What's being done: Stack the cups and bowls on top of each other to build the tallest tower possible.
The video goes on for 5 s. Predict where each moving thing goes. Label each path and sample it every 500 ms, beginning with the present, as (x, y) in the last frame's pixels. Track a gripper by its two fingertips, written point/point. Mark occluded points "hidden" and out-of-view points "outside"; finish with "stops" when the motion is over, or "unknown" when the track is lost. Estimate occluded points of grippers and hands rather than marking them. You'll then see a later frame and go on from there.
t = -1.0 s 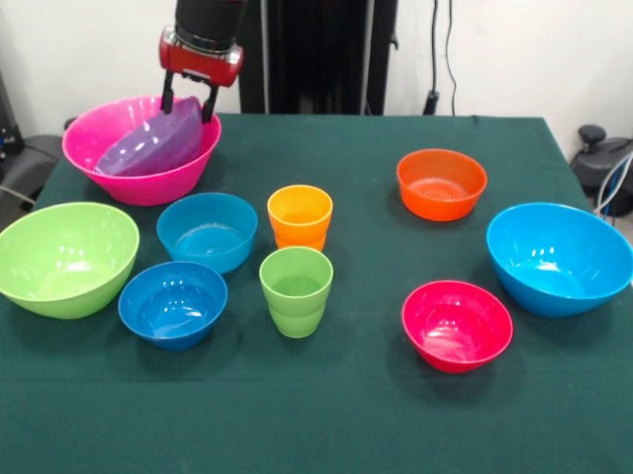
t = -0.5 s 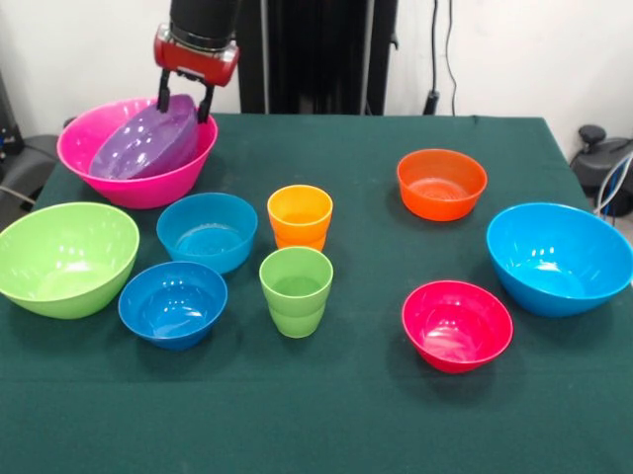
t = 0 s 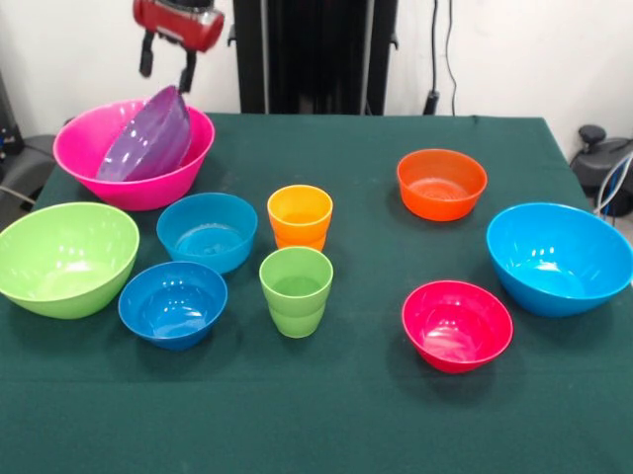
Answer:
purple bowl: (147, 141) (139, 156) stops
gripper: (182, 98)/(154, 85) (177, 30)/(150, 14) (181, 7)/outside (193, 15)/outside (199, 43)/(171, 28) (216, 84)/(187, 73) (244, 113)/(215, 104) (268, 131)/(240, 124) (265, 134)/(237, 127) (231, 124)/(204, 116) (219, 117)/(191, 109)

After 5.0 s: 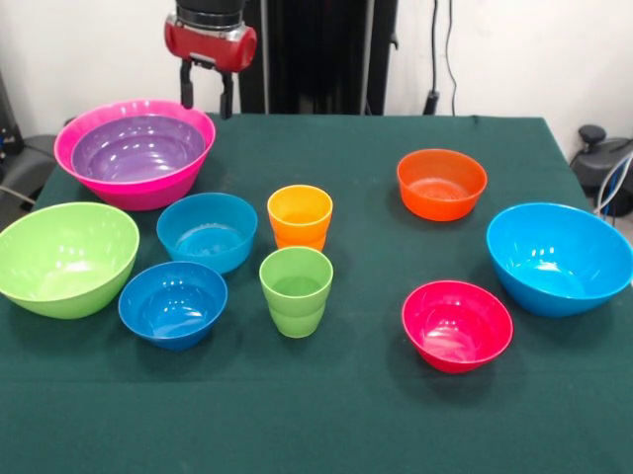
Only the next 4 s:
large pink bowl: (135, 153) (135, 153) (135, 153) (134, 153) (131, 154) (115, 157) stops
purple bowl: (139, 156) (139, 156) (139, 156) (137, 156) (133, 157) (119, 160) stops
gripper: (221, 118)/(194, 110) (240, 125)/(212, 117) (254, 129)/(226, 123) (257, 135)/(229, 129) (249, 139)/(222, 133) (229, 139)/(201, 133) (218, 135)/(189, 129) (210, 126)/(181, 119) (222, 133)/(193, 127)

